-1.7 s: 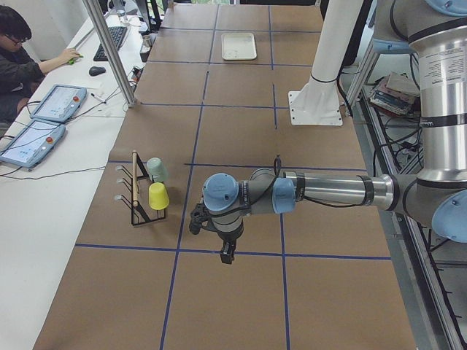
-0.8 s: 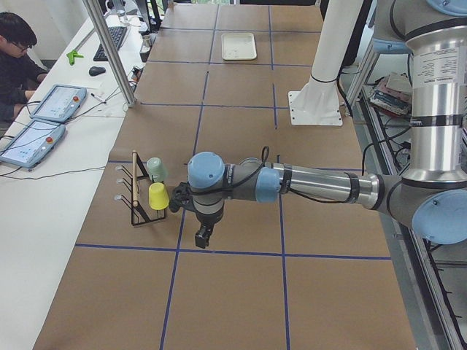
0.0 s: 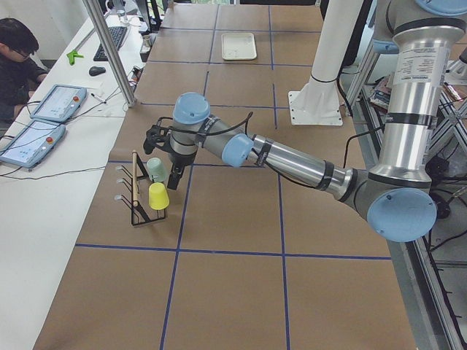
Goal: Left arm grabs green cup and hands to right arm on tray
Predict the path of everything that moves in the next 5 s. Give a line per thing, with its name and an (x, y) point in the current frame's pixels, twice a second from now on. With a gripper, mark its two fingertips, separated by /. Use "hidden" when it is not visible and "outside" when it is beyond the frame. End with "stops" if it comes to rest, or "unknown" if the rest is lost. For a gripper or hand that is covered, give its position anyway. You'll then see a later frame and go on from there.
pale green cup: (157, 170) (157, 170) (157, 170) (157, 170) (157, 170) (157, 170) (157, 170) (157, 169) (157, 167) (158, 164) (159, 160)
robot's left gripper: (173, 179)/(181, 157) (169, 160)/(173, 142) (158, 161)/(161, 145) (152, 164)/(154, 149) (151, 170)/(153, 154) (153, 173)/(155, 157) (154, 176)/(156, 160) (154, 176)/(156, 160) (153, 172)/(155, 161) (152, 171)/(154, 160) (153, 165)/(156, 154)

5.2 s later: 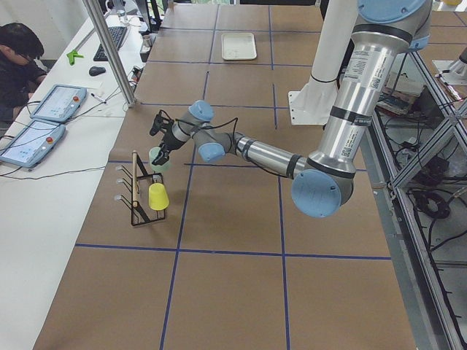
pale green cup: (159, 159) (160, 150) (161, 141) (179, 127) (199, 111) (216, 95) (232, 80) (237, 73) (242, 67) (247, 61) (247, 59)
robot's left gripper: (154, 164)/(157, 152) (152, 161)/(156, 149) (154, 146)/(157, 133) (176, 135)/(175, 121) (198, 118)/(196, 104) (218, 100)/(215, 86) (229, 84)/(225, 71) (235, 70)/(231, 57) (242, 66)/(238, 53) stops
robot's right gripper: (245, 3)/outside (245, 3)/outside (243, 3)/outside (239, 7)/(237, 4) (235, 14)/(235, 13) (234, 14)/(235, 18) (236, 13)/(236, 22) (244, 17)/(244, 31) (250, 20)/(250, 37) (249, 25)/(250, 42) (248, 29)/(250, 46)

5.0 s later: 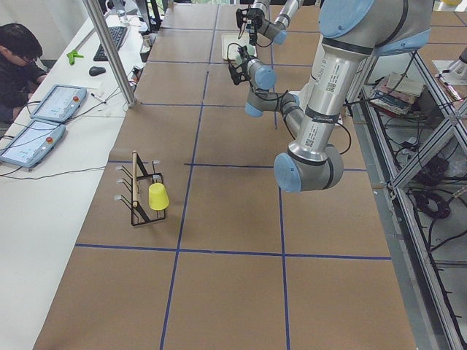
robot's left gripper: (244, 64)/(239, 51) (245, 63)/(241, 50) (246, 63)/(242, 50) (246, 64)/(242, 51) (246, 63)/(242, 50) (246, 63)/(242, 50) (246, 64)/(242, 50) (247, 66)/(242, 48) (244, 66)/(238, 48) (238, 66)/(233, 48) (219, 82)/(214, 63)
robot's right gripper: (248, 29)/(250, 46) (245, 34)/(247, 51) (243, 35)/(245, 52) (242, 36)/(245, 53) (242, 40)/(244, 52) (242, 45)/(243, 50) (243, 46)/(244, 49) (244, 46)/(244, 48) (245, 46)/(245, 47) (246, 45)/(246, 46) (243, 48)/(243, 48)

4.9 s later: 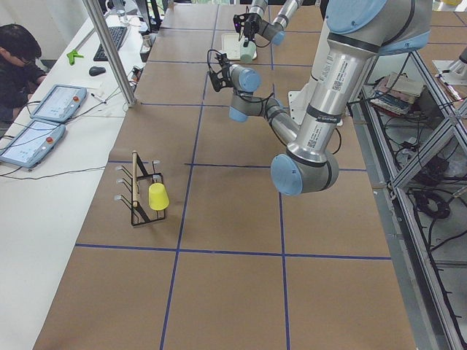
pale green cup: (247, 51) (232, 48) (228, 38) (224, 26) (226, 19) (230, 13) (233, 25) (235, 33) (235, 37) stops
robot's left gripper: (223, 76)/(217, 58) (205, 103)/(201, 84) (196, 131)/(196, 112) (199, 167)/(206, 150) (213, 214)/(222, 192) (234, 246)/(240, 220) (235, 247)/(240, 221) (234, 247)/(239, 221) (233, 247)/(238, 220) stops
robot's right gripper: (245, 47)/(245, 47) (229, 46)/(229, 47) (221, 41)/(221, 41) (222, 30)/(222, 29) (227, 17)/(227, 17) (231, 17)/(231, 16) (234, 28)/(234, 28) (236, 37)/(236, 37) (236, 43)/(236, 42) (235, 43)/(235, 38) (236, 23)/(234, 15)

